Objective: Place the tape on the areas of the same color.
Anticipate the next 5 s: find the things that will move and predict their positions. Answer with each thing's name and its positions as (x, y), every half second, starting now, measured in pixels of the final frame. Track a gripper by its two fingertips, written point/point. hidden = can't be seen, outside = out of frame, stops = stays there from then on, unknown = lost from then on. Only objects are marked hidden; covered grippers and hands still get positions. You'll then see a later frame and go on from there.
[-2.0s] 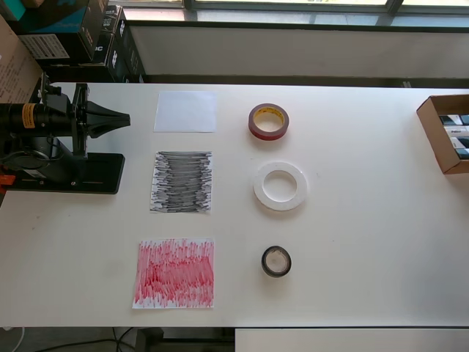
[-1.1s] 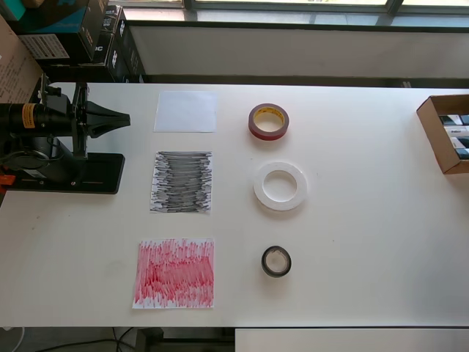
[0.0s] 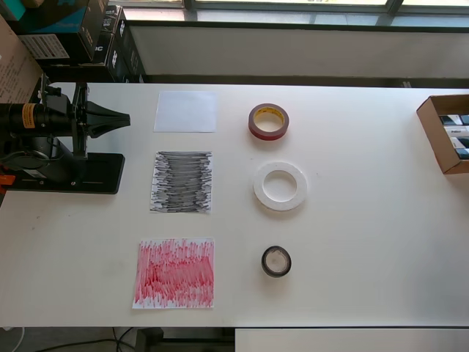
robot's right gripper: (129, 119)/(129, 120) (129, 119)/(129, 120) (128, 118)/(128, 118) (120, 82)/(120, 82) (160, 19)/(160, 19) outside (282, 28)/(282, 28) (274, 78)/(274, 78) (269, 107)/(269, 107) (266, 123)/(267, 127) (267, 122)/(269, 130)

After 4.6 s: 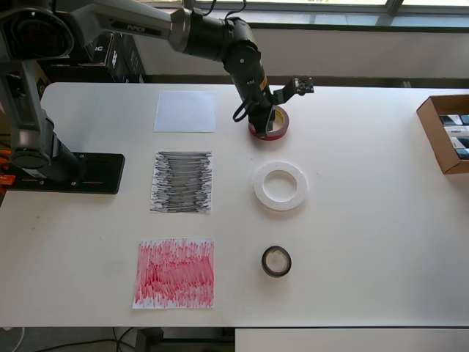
red tape roll: (268, 122) (268, 122) (268, 122) (268, 122) (268, 121) (265, 121) (250, 136) (235, 150) (209, 184) (167, 246) (148, 279)
robot's right gripper: (268, 122)/(268, 126) (266, 124)/(268, 132) (267, 127)/(267, 136) (265, 128)/(265, 136) (263, 131)/(263, 139) (262, 134)/(262, 138) (268, 117)/(268, 121) (242, 143)/(241, 147) (207, 206)/(205, 211) (153, 272)/(150, 277) (133, 299)/(129, 304)

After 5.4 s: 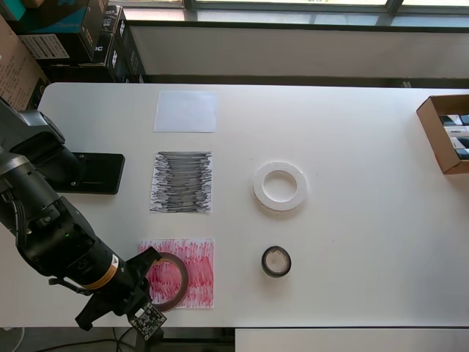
red tape roll: (161, 282) (177, 282) (181, 272) (177, 268) (175, 272) (177, 276) stops
robot's right gripper: (148, 299)/(144, 304) (163, 300)/(159, 305) (169, 290)/(166, 295) (165, 285)/(162, 290) (165, 289)/(161, 295) (169, 290)/(161, 301) (199, 288)/(190, 303) (256, 212)/(252, 226) (271, 198)/(266, 210) (272, 197)/(266, 207) (271, 188)/(265, 198)

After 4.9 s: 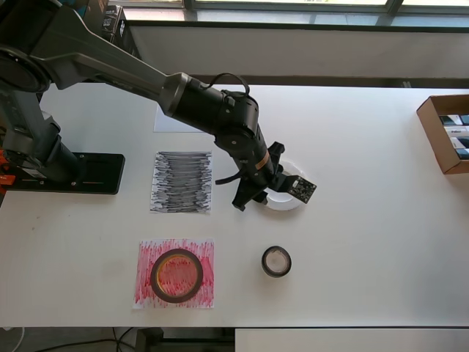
white tape roll: (280, 186) (280, 186) (280, 186) (280, 187) (281, 188) (282, 190) (293, 188) (310, 185) (323, 137) (252, 48) (196, 47)
robot's right gripper: (271, 188)/(265, 198) (269, 192)/(264, 201) (277, 198)/(271, 209) (276, 192)/(271, 202) (275, 193)/(269, 204) (272, 198)/(266, 208) (270, 200)/(266, 206) (294, 198)/(292, 204) (316, 154)/(316, 161) (255, 62)/(257, 67) (204, 57)/(207, 61)

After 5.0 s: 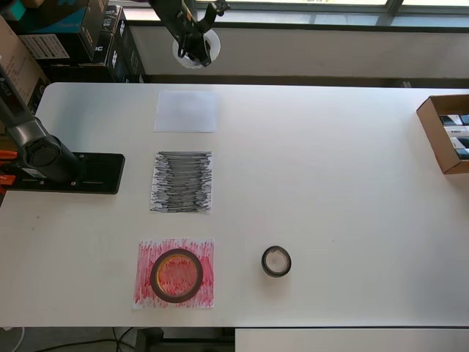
white tape roll: (196, 47) (193, 71) (192, 92) (189, 104) (187, 105) (185, 105) (185, 105) (186, 104) (186, 105) (186, 109) (186, 109)
robot's right gripper: (204, 57)/(207, 61) (197, 78)/(200, 82) (197, 100)/(199, 105) (195, 114)/(197, 119) (190, 115)/(192, 120) (190, 115)/(192, 119) (190, 115)/(192, 120) (192, 114)/(194, 118) (190, 114)/(193, 119) (192, 113)/(196, 121) (208, 106)/(212, 114)

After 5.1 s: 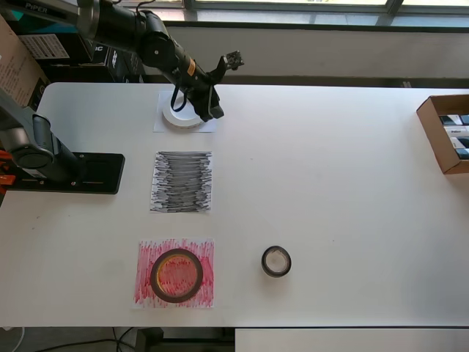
robot's right gripper: (217, 103)/(220, 112) (255, 151)/(254, 163) (245, 267)/(237, 282) (246, 306)/(237, 321) (272, 282)/(263, 296) (277, 278)/(268, 291) (282, 270)/(273, 282) (277, 272)/(269, 283) (277, 267)/(269, 278) (274, 266)/(267, 277) (273, 266)/(265, 277)

